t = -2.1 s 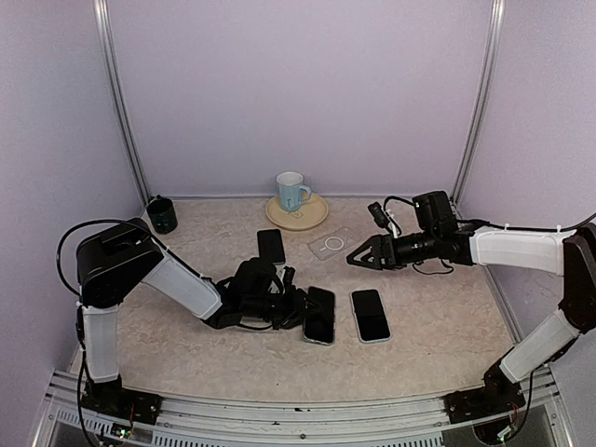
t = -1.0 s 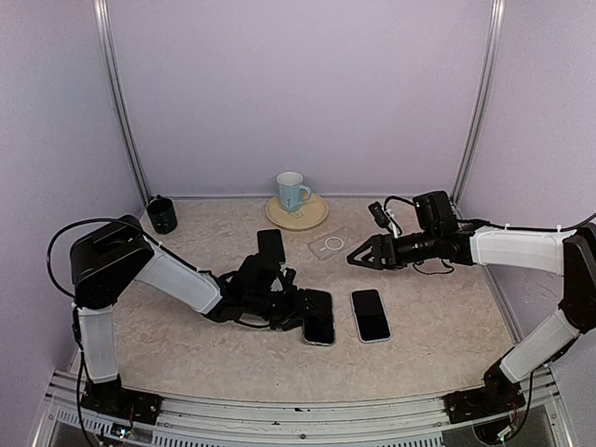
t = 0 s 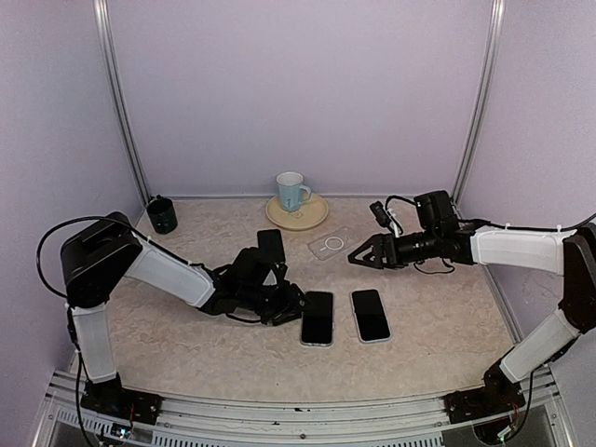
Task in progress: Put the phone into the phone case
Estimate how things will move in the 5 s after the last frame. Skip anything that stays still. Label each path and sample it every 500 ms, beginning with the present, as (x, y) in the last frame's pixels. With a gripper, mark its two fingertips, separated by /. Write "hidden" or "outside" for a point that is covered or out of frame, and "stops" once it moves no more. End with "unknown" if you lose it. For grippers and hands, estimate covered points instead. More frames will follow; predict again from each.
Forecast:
black phone with teal edges: (271, 247) (271, 247) (271, 247) (271, 247) (272, 247) (277, 247) stops
robot's left gripper: (300, 314)/(313, 306) (285, 299)/(302, 290) (242, 259)/(265, 246) (243, 265)/(266, 254) (253, 262)/(277, 251) (274, 263)/(300, 251) (263, 266)/(290, 253) (228, 249)/(253, 232) (216, 246)/(241, 227) (208, 243)/(233, 224) (203, 245)/(229, 225)
robot's right gripper: (350, 258)/(365, 260) (351, 258)/(369, 258) (353, 257)/(371, 258) (354, 256)/(374, 256) (354, 251)/(375, 250) (350, 249)/(373, 247) (328, 247)/(353, 235) (294, 257)/(319, 242) (277, 262)/(302, 247) stops

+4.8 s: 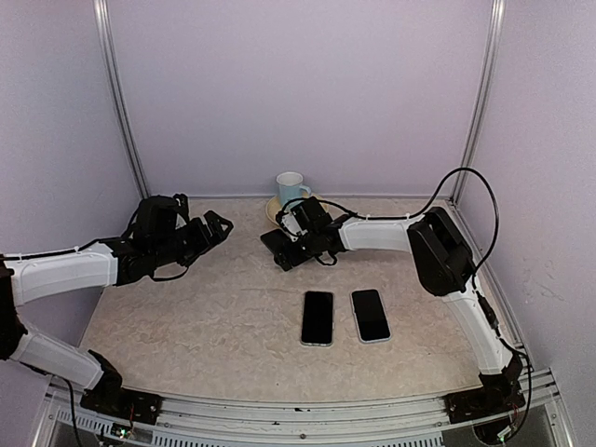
black phone with teal edges: (282, 247) (282, 247) (282, 248) (287, 256) (280, 245) (278, 261) stops
robot's left gripper: (205, 244)/(230, 225) (198, 245)/(224, 225) (194, 248)/(218, 226) (203, 255)/(227, 235) (220, 252)/(242, 236) (248, 243)/(264, 233) (268, 258)/(278, 251) (272, 259)/(277, 255) (276, 259)/(277, 258) stops
robot's right gripper: (276, 262)/(301, 249) (277, 263)/(301, 249) (278, 262)/(298, 250) (287, 274)/(305, 258) (286, 266)/(302, 243) (291, 285)/(302, 254) (291, 291)/(301, 258) (291, 288)/(300, 254) (293, 287)/(303, 254) (299, 273)/(318, 231) (323, 206)/(350, 186)

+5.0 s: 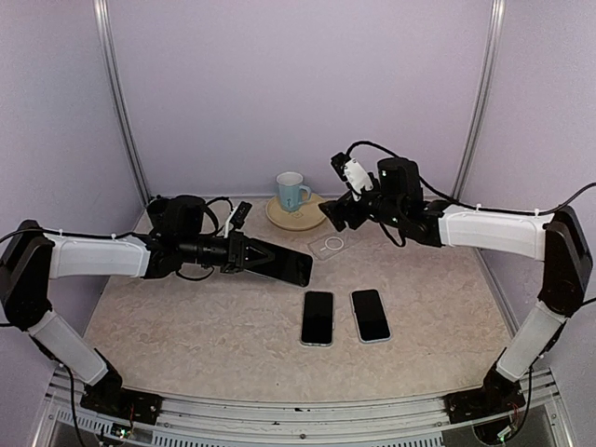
black phone with teal edges: (277, 262) (275, 262) (273, 261) (272, 262) (270, 260) (264, 261) (260, 265) (267, 258) (278, 257) (292, 260) (301, 261)
clear phone case with white ring: (333, 243) (333, 243) (333, 243) (333, 243) (331, 243) (328, 255) (319, 270) (316, 273) stops
robot's left gripper: (272, 258)/(273, 257) (270, 259)/(271, 258) (268, 257)/(269, 256) (267, 258)/(268, 257) (266, 258)/(268, 257) (261, 257)/(262, 256) (256, 264)/(258, 262) (261, 262)/(262, 260) (272, 255)/(274, 253) (287, 257)/(289, 255) (298, 259)/(299, 257)
robot's right gripper: (321, 207)/(349, 186) (342, 206)/(363, 200) (346, 220)/(361, 216) (347, 234)/(357, 231) (351, 236)/(353, 235) (354, 247)/(355, 247) (347, 264)/(348, 264) (334, 266)/(343, 266) (327, 262)/(338, 263) (344, 251)/(356, 253) (334, 257)/(348, 261)

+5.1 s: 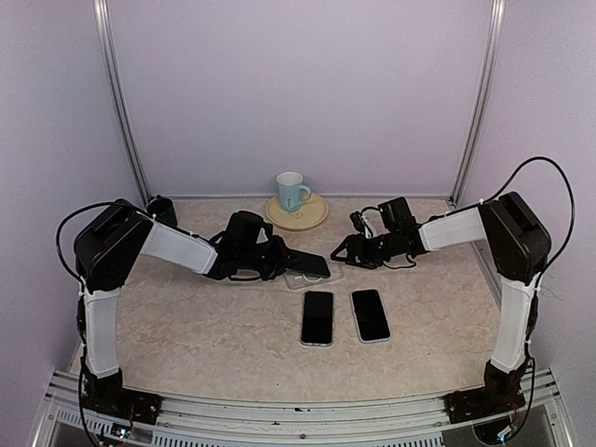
black phone with teal edges: (303, 262) (307, 263) (310, 263) (312, 261) (313, 260) (312, 260) (310, 264) (310, 264) (310, 267) stops
robot's left gripper: (299, 261)/(300, 259) (304, 262)/(305, 261) (306, 263)/(307, 261) (307, 263)/(308, 261) (309, 260)/(310, 258) (307, 261)/(308, 259) (305, 265)/(305, 263) (306, 265)/(307, 264) (304, 268)/(305, 266) (304, 273)/(304, 271) (304, 268)/(305, 266)
robot's right gripper: (332, 257)/(346, 262) (331, 264)/(344, 269) (330, 263)/(343, 268) (329, 266)/(341, 271) (327, 262)/(339, 267) (326, 261)/(339, 266) (325, 261)/(337, 266) (324, 262)/(336, 266) stops

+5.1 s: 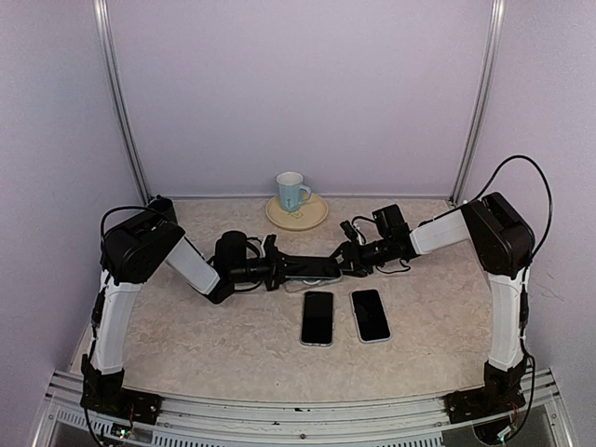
black phone with teal edges: (311, 267) (313, 261) (314, 256) (314, 254) (314, 256) (316, 258) (320, 263) (325, 257) (332, 246) (335, 249) (332, 258)
clear phone case with white ring: (311, 277) (315, 272) (316, 264) (315, 260) (314, 261) (316, 262) (320, 267) (325, 261) (332, 250) (335, 250) (332, 257)
robot's left gripper: (305, 267)/(305, 265) (308, 261)/(309, 259) (309, 257)/(310, 255) (308, 254)/(309, 252) (305, 260)/(306, 254) (295, 256)/(298, 249) (281, 249)/(286, 240) (268, 234)/(277, 223) (255, 224)/(272, 207) (277, 226)/(290, 218) (302, 238)/(306, 234)
robot's right gripper: (325, 265)/(335, 271) (322, 264)/(328, 270) (322, 261)/(324, 266) (322, 257)/(323, 261) (322, 262)/(323, 265) (324, 263)/(324, 265) (327, 266)/(327, 267) (331, 262)/(331, 264) (341, 250)/(341, 251) (348, 248)/(347, 248) (346, 261)/(345, 260)

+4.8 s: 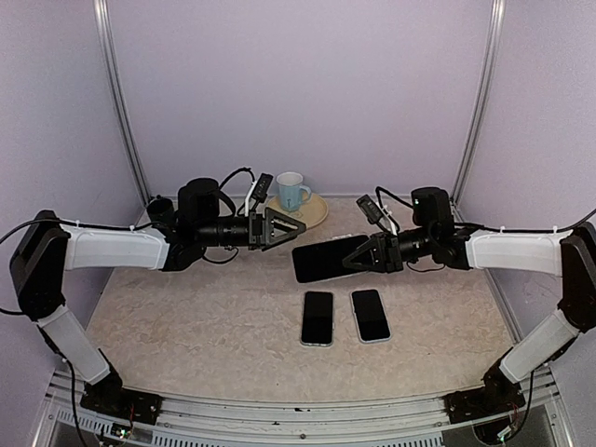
black phone with teal edges: (332, 258) (333, 257) (335, 258) (336, 257) (338, 251) (337, 244) (338, 241) (339, 241) stops
clear phone case with white ring: (332, 257) (333, 256) (335, 257) (336, 257) (338, 251) (337, 244) (338, 241) (339, 241) stops
robot's left gripper: (296, 234)/(304, 228) (305, 240)/(306, 237) (310, 251)/(309, 250) (310, 252)/(310, 252) (305, 248)/(308, 246) (307, 250)/(309, 247) (312, 257)/(313, 255) (314, 259)/(315, 259) (303, 251)/(311, 250) (251, 221)/(279, 225) (246, 231)/(273, 249)
robot's right gripper: (344, 262)/(343, 261) (347, 261)/(346, 260) (347, 262)/(346, 260) (348, 263)/(347, 261) (350, 257)/(350, 256) (350, 247)/(349, 246) (349, 244)/(349, 243) (351, 247)/(350, 246) (352, 243)/(352, 242) stops

